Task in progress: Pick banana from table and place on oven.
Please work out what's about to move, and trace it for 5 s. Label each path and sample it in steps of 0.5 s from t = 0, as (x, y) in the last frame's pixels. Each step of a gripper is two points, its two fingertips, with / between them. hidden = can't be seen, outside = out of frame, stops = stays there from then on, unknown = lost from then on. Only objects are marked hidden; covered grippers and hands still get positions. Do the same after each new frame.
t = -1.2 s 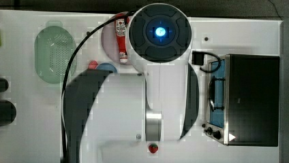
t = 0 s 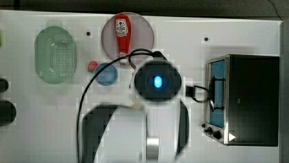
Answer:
robot gripper: (141, 94)/(165, 94) (138, 96)/(160, 96) (136, 97)/(155, 97) (134, 99)/(150, 99) (137, 100)/(146, 100) (135, 96)/(145, 96) (163, 97)/(173, 97) (203, 100)/(213, 101) (243, 103)/(253, 105) (248, 101)/(257, 104) (245, 99)/(258, 103)

